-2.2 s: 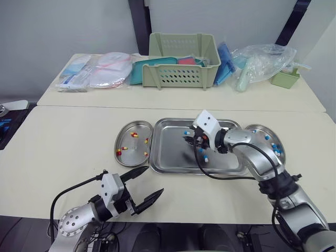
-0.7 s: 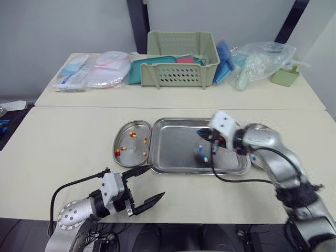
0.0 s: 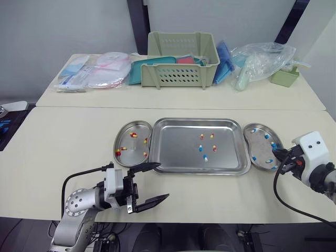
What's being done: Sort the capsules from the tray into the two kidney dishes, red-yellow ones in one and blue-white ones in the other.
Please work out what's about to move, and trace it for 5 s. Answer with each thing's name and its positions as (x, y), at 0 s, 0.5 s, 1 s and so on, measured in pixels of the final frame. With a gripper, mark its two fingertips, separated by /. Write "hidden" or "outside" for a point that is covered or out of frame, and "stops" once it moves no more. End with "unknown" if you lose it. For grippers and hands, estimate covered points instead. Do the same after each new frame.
left gripper: (161, 164)/(170, 194) (122, 164)/(135, 187) (82, 165)/(100, 180) (83, 166)/(102, 181) (112, 168)/(127, 187) (141, 169)/(153, 193) (153, 170)/(163, 195) (157, 169)/(167, 194) (159, 169)/(170, 194) (159, 167)/(171, 191) (160, 166)/(172, 190)
right gripper: (275, 149)/(272, 151) (288, 156)/(279, 165) (301, 163)/(287, 180) (306, 169)/(290, 188) (305, 173)/(289, 193) (305, 178)/(289, 198) (254, 161)/(239, 181) (217, 151)/(207, 160) (206, 153)/(200, 162) (204, 156)/(201, 161) (204, 156)/(202, 160)

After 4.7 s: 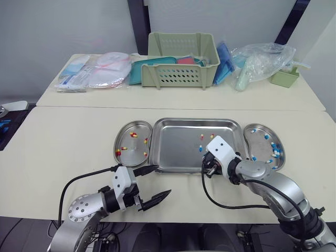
blue-white capsule: hidden (220, 156) (262, 152) (264, 156) (261, 158) stops
left gripper: (159, 166)/(172, 190) (162, 167)/(173, 194) (168, 171)/(176, 202) (162, 166)/(172, 196) (115, 164)/(131, 184) (76, 169)/(95, 183) (108, 170)/(125, 188) (141, 166)/(156, 188) (148, 164)/(163, 186) (151, 164)/(165, 186) (153, 165)/(167, 187)
right gripper: (204, 156)/(202, 160) (221, 155)/(219, 158) (263, 151)/(260, 154) (279, 146)/(266, 152) (296, 154)/(277, 169) (309, 168)/(293, 186) (316, 176)/(300, 194) (282, 171)/(269, 193) (230, 157)/(221, 171) (208, 149)/(202, 156) (200, 147)/(198, 155)

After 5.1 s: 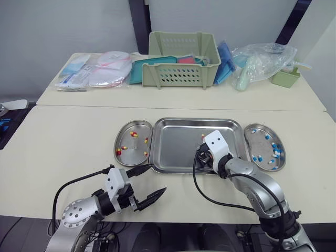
blue-white capsule: hidden (200, 148) (208, 147) (259, 151) (264, 150) (272, 150) stops
left gripper: (153, 165)/(167, 187) (153, 166)/(167, 189) (159, 166)/(171, 192) (170, 165)/(178, 198) (169, 162)/(178, 193) (117, 148)/(136, 167) (62, 172)/(86, 180) (60, 176)/(83, 184) (82, 168)/(103, 179) (148, 140)/(166, 153) (181, 130)/(196, 141)
right gripper: (199, 146)/(197, 154) (200, 146)/(198, 150) (209, 146)/(207, 149) (260, 149)/(257, 151) (264, 150)/(260, 151) (283, 148)/(265, 162) (299, 165)/(283, 183) (276, 166)/(261, 185) (248, 164)/(234, 184) (242, 169)/(227, 188) (238, 170)/(222, 189)

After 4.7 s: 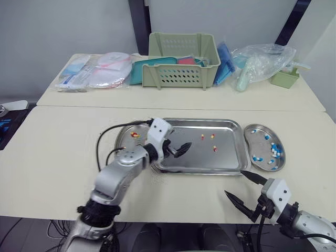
red-yellow capsule: (202, 137) (202, 137) (202, 137) hidden hidden hidden hidden hidden hidden (122, 143) (122, 143)
left gripper: (175, 129)/(192, 143) (186, 131)/(200, 140) (197, 133)/(208, 137) (200, 134)/(206, 136) (181, 127)/(184, 129) (143, 128)/(146, 131) (123, 129)/(134, 136) (106, 131)/(125, 143) (63, 162)/(85, 171) (40, 182)/(63, 190) (62, 178)/(82, 189)
right gripper: (240, 171)/(224, 190) (237, 169)/(221, 188) (235, 167)/(217, 185) (237, 166)/(219, 184) (239, 167)/(222, 186) (230, 164)/(218, 188) (222, 160)/(213, 187) (232, 158)/(221, 183) (281, 167)/(267, 188) (305, 171)/(290, 190) (290, 169)/(276, 190)

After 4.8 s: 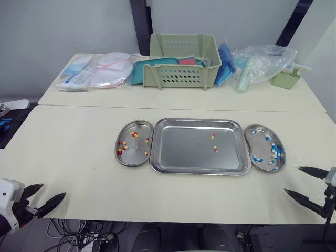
red-yellow capsule: (215, 149) (215, 149) (215, 149) (215, 149) (215, 149) (215, 149) hidden hidden hidden (143, 149) (143, 151)
left gripper: (44, 184)/(66, 193) (89, 169)/(107, 185) (134, 155)/(148, 176) (168, 147)/(179, 169) (196, 143)/(203, 161) (214, 142)/(220, 157) (218, 145)/(222, 155) (214, 144)/(216, 149) (173, 138)/(176, 142) (139, 131)/(148, 138) (123, 128)/(140, 139)
right gripper: (298, 168)/(284, 189) (278, 170)/(263, 191) (257, 172)/(243, 193) (248, 175)/(234, 195) (247, 177)/(232, 197) (245, 178)/(229, 197) (244, 176)/(227, 195) (242, 174)/(226, 193) (231, 167)/(218, 190) (221, 162)/(211, 188) (219, 160)/(210, 186)

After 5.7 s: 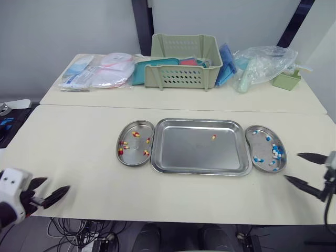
left gripper: (48, 178)/(70, 186) (41, 179)/(64, 187) (46, 180)/(68, 190) (70, 176)/(90, 187) (136, 150)/(155, 159) (202, 123)/(219, 130) (207, 129)/(221, 135) (213, 134)/(220, 138) (204, 133)/(208, 135) (160, 125)/(164, 128) (140, 133)/(144, 136)
right gripper: (297, 154)/(284, 175) (314, 164)/(301, 185) (292, 168)/(277, 188) (251, 167)/(234, 186) (247, 168)/(229, 186) (242, 170)/(225, 187) (239, 169)/(221, 185) (237, 168)/(218, 184) (235, 166)/(217, 183) (224, 166)/(212, 190) (211, 164)/(204, 191)

